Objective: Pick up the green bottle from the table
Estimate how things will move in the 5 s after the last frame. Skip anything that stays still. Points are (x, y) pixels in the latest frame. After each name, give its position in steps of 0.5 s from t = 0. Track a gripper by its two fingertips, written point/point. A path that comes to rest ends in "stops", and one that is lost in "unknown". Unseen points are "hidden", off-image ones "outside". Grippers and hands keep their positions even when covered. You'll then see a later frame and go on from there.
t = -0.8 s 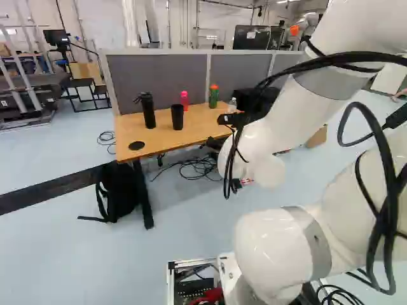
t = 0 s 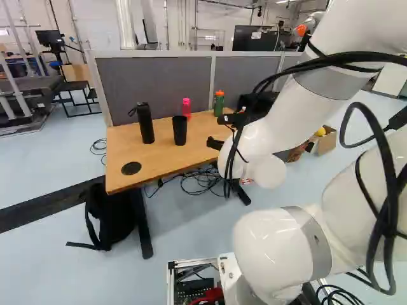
green bottle with orange cap: (219, 104) (225, 111) (229, 115) hidden hidden hidden hidden hidden hidden hidden (229, 115)
robot's right gripper: (208, 136)/(236, 135) (208, 136)/(236, 135) (206, 132)/(233, 131) (204, 127)/(230, 126) (207, 122)/(232, 123) (212, 117)/(235, 121) (210, 114)/(232, 117) (214, 112)/(235, 113) (218, 110)/(239, 111) (218, 107)/(238, 108) (221, 106)/(239, 107)

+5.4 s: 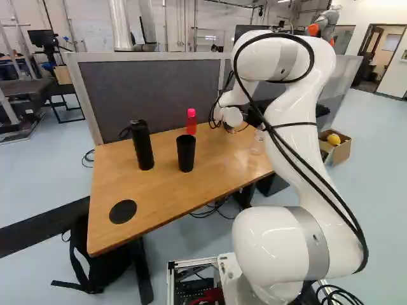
green bottle with orange cap: (229, 115) (230, 111) (232, 106) (233, 103) (234, 104) (234, 108) (234, 111) (234, 114) hidden hidden hidden
robot's right gripper: (225, 106)/(235, 107) (226, 102)/(235, 103) (228, 98)/(238, 99) (229, 95)/(240, 95) (229, 94)/(240, 95) (229, 97)/(241, 97) (229, 99)/(242, 100) (228, 102)/(240, 103) (224, 110)/(237, 111) (218, 123)/(232, 123) (215, 132)/(229, 132)

